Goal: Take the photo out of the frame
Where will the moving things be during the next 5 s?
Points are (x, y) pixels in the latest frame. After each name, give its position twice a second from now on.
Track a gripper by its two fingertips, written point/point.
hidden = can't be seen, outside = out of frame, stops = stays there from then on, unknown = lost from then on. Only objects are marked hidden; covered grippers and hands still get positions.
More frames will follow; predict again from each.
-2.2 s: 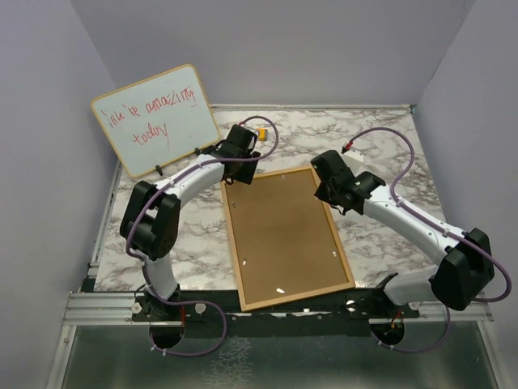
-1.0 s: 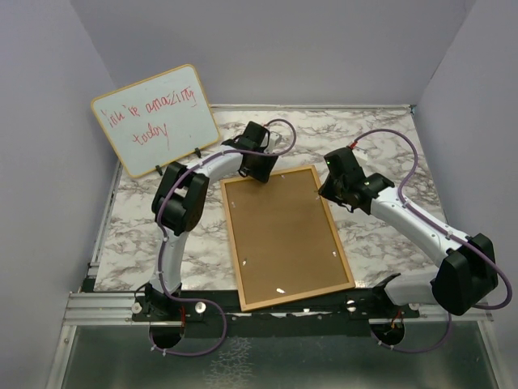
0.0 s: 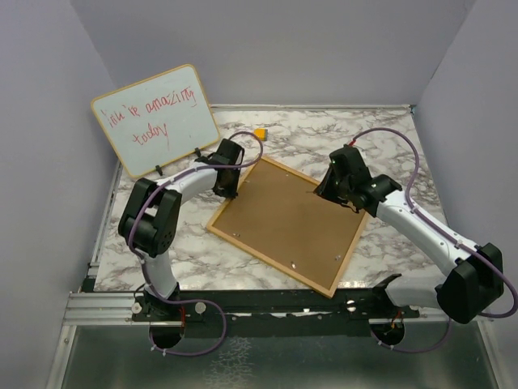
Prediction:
thin screwdriver with yellow and black handle: (324, 194) (306, 197) (287, 191) (275, 181) (269, 179) (263, 178) (261, 179) stops
robot's left gripper: (227, 197)/(231, 198) (217, 208)/(229, 210) (211, 200)/(226, 202) (210, 201)/(226, 204) (209, 217)/(226, 219) (213, 221)/(221, 222) stops
robot's right gripper: (318, 192)/(323, 193) (300, 195)/(304, 196) (279, 191)/(283, 192) (266, 179)/(270, 181) (260, 179)/(264, 181) (252, 175)/(256, 177) (251, 180)/(256, 181) (254, 183)/(258, 184) (255, 185)/(259, 186) (254, 184)/(258, 185) (251, 184)/(255, 184)

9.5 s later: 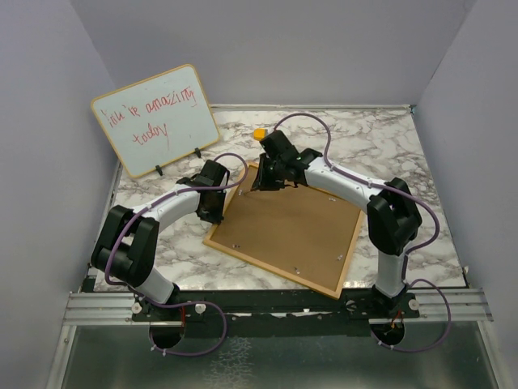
thin screwdriver with yellow and black handle: (261, 188) (260, 188) (259, 187) (258, 185) (258, 182) (266, 181) (288, 177) stops
robot's right gripper: (254, 189)/(259, 189) (253, 189)/(257, 190) (252, 189)/(256, 190) (250, 189)/(255, 189) (251, 187)/(256, 187) (260, 180)/(264, 181) (286, 175)/(291, 177) (292, 177)/(296, 179) (291, 177)/(295, 179) stops

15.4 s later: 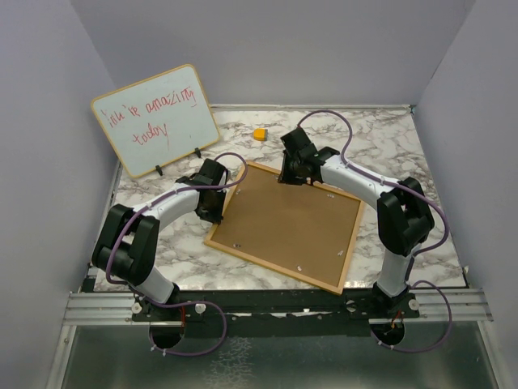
thin screwdriver with yellow and black handle: (286, 180) (286, 180) (284, 182) (291, 176) (298, 171) (297, 175) (296, 174) (294, 174) (294, 175) (293, 178) (296, 175)
robot's right gripper: (280, 182)/(285, 183) (280, 182)/(285, 183) (279, 183)/(284, 183) (291, 178)/(295, 179) (294, 173)/(298, 173) (293, 178)/(297, 179) (291, 178)/(295, 179) (289, 177)/(293, 177) (289, 179)/(293, 179) (288, 182)/(292, 182) (292, 177)/(296, 177)

